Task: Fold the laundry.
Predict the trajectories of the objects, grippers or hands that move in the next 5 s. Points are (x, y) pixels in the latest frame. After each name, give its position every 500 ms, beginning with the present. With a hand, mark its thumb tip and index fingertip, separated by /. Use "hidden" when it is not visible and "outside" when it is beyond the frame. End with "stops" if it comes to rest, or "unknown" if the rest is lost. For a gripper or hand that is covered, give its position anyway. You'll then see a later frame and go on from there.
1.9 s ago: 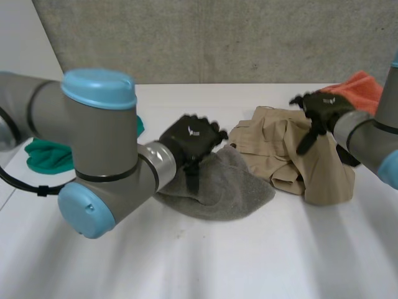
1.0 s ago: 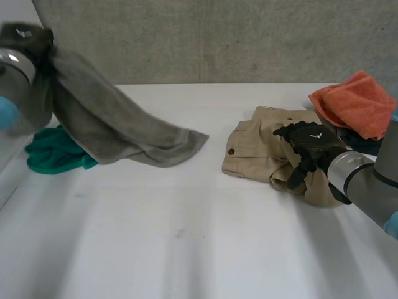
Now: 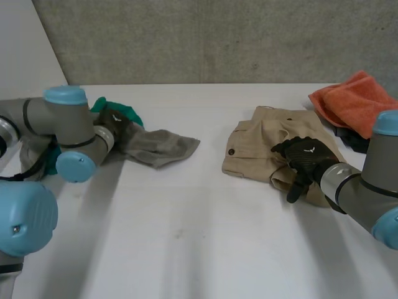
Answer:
grey towel: (109, 145) (68, 136) stops
khaki shorts: (287, 154) (287, 154) (287, 152) (281, 150) (260, 156) (224, 149) (175, 112) (204, 177) (204, 177) (203, 76) (207, 114)
left robot hand: (122, 142)/(131, 125) (57, 106)/(61, 69) (140, 160)/(158, 113) (208, 186)/(225, 148) (209, 176)/(218, 137) (186, 123)/(191, 84) (185, 22)/(187, 7) (251, 169)/(285, 111) (157, 186)/(170, 131) (149, 76)/(159, 50) (162, 115)/(175, 90)
right robot hand: (290, 199)/(272, 150) (290, 194)/(270, 143) (296, 153)/(284, 125) (284, 118)/(274, 98) (251, 110)/(243, 84) (246, 125)/(240, 88) (290, 154)/(283, 97) (319, 168)/(305, 115) (251, 181)/(219, 135) (258, 82)/(245, 55) (258, 132)/(248, 111)

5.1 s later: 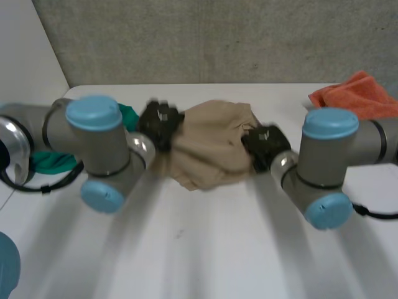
khaki shorts: (208, 143) (213, 146) (218, 149) (218, 97) (211, 140) (208, 171) (208, 174) (206, 169) (217, 160) (215, 47) (212, 72)
left robot hand: (168, 146)/(182, 117) (163, 164)/(174, 139) (157, 182)/(166, 161) outside (146, 95)/(149, 78) (146, 109)/(158, 63) (163, 242)/(190, 183) (167, 227)/(179, 199) (138, 193)/(149, 171) outside outside
right robot hand: (256, 165)/(245, 142) (268, 162)/(255, 141) (280, 159)/(265, 140) outside (264, 100)/(259, 81) (279, 123)/(269, 81) (297, 203)/(271, 159) (292, 190)/(283, 175) (330, 166)/(321, 156) outside outside

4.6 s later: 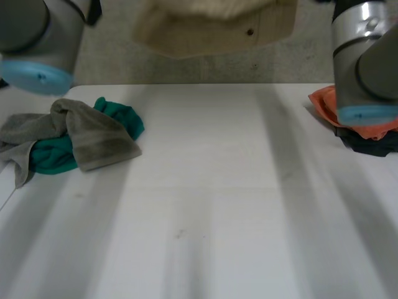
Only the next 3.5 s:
khaki shorts: (215, 16) (211, 94) (207, 172) (205, 203) (204, 203) (204, 201) (205, 199) (207, 197)
left robot hand: outside outside (132, 205)/(165, 156) (133, 195)/(161, 152) (134, 178)/(154, 144) (139, 199)/(157, 164) (150, 275)/(177, 223) (151, 278)/(180, 227)
right robot hand: outside outside (314, 229)/(292, 209) (312, 231)/(289, 210) (307, 233)/(283, 211) (301, 223)/(281, 202) (290, 193)/(283, 178) (303, 198)/(296, 186)

